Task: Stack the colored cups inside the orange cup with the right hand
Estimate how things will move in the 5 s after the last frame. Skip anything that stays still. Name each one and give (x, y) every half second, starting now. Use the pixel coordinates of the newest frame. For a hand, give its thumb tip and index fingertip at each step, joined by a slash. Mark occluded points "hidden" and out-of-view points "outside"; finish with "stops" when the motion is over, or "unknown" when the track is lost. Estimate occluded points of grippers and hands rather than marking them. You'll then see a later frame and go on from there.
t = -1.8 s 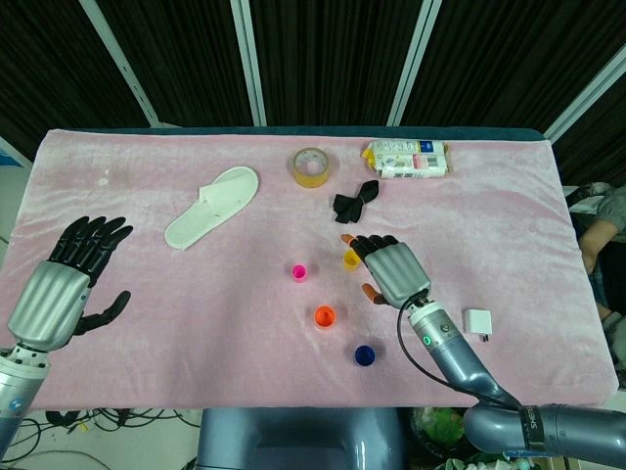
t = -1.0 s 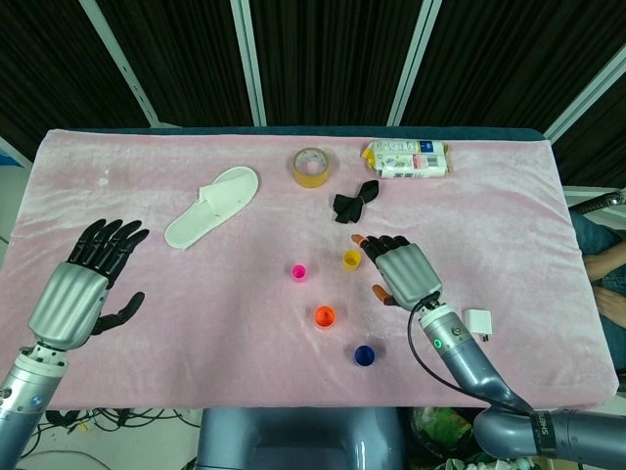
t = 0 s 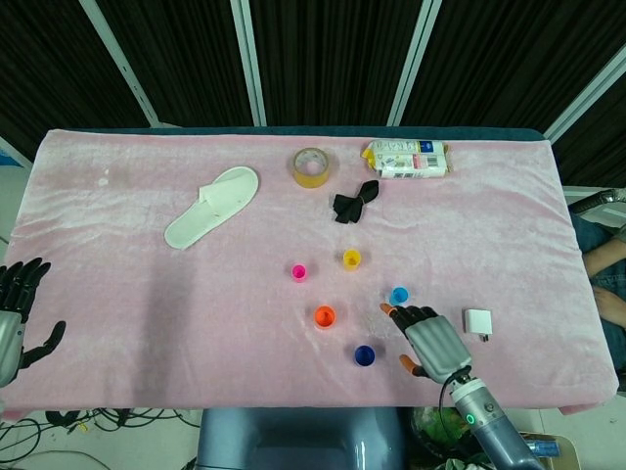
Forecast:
dark blue cup: (364, 355) (364, 355) (364, 355) (363, 356) (361, 355) (348, 330) (336, 318) (333, 315) (329, 314) (327, 313) (319, 305)
left robot hand: (63, 323)/(49, 264) (55, 323)/(41, 264) (54, 323)/(41, 265) (52, 323)/(40, 265) (51, 323)/(37, 265) (49, 324)/(36, 266) (49, 325)/(37, 267) (49, 325)/(36, 267) (48, 324)/(36, 267) stops
right robot hand: (402, 356)/(381, 305) (394, 367)/(372, 319) (382, 370)/(363, 332) (370, 373)/(355, 343) (364, 367)/(352, 343) (352, 342)/(339, 317) (341, 329)/(327, 305) (338, 326)/(325, 304) (334, 326)/(321, 303) (333, 326)/(316, 294) (336, 321)/(314, 280)

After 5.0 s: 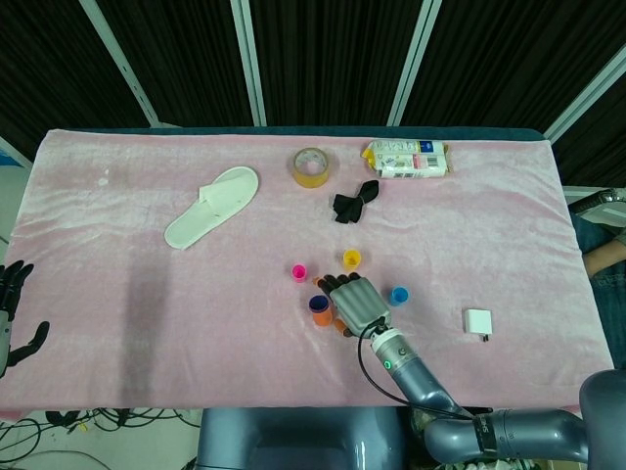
yellow cup: (351, 259) hidden (351, 259) (351, 259) (351, 261) (349, 262) (345, 263) (341, 270) (339, 295) (339, 312) (332, 314)
right robot hand: (336, 321)/(314, 280) (341, 293)/(321, 251) (351, 263)/(334, 224) (359, 265)/(345, 230) (357, 270)/(347, 242) (354, 273)/(346, 251) (349, 272)/(343, 252) (345, 280)/(338, 259) (343, 305)/(335, 283) (343, 322)/(335, 299) (337, 324)/(328, 302)

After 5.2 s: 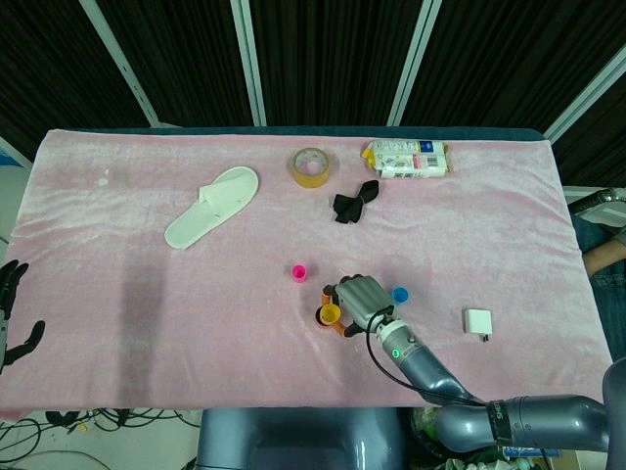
light blue cup: (398, 296) (398, 296) (398, 296) hidden (398, 296) (398, 296) (397, 296) (392, 296) (382, 295) (347, 305) (332, 312)
right robot hand: (335, 324)/(326, 302) (334, 323)/(326, 302) (343, 324)/(331, 293) (364, 316)/(347, 268) (405, 305)/(391, 260) (407, 310)/(396, 272) (401, 308)/(394, 281) (394, 306)/(388, 285) (384, 305)/(377, 283) (349, 316)/(341, 293) (334, 322)/(326, 300)

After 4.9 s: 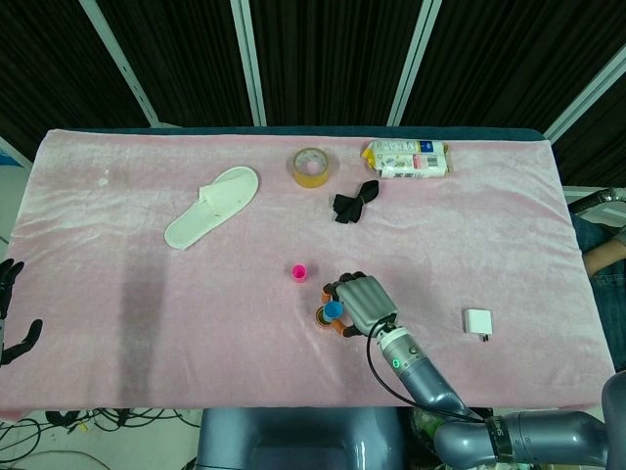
pink cup: (298, 273) (298, 273) (298, 273) (298, 273) (298, 273) (298, 273) (298, 273) (298, 273) (297, 274) (305, 285) (332, 302)
right robot hand: (334, 322)/(326, 300) (334, 322)/(327, 302) (334, 327)/(326, 306) (336, 316)/(322, 278) (327, 299)/(313, 256) (312, 294)/(301, 261) (303, 287)/(294, 258) (299, 284)/(292, 262) (294, 283)/(291, 266) (303, 295)/(297, 277) (330, 312)/(323, 294)

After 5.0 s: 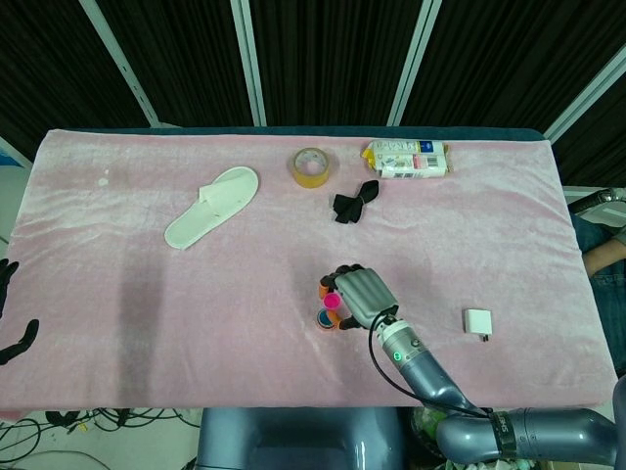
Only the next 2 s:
pink cup: (332, 302) (335, 309) (330, 311) stops
right robot hand: (330, 312)/(323, 294) (333, 320)/(326, 302) (327, 322)/(321, 305) stops

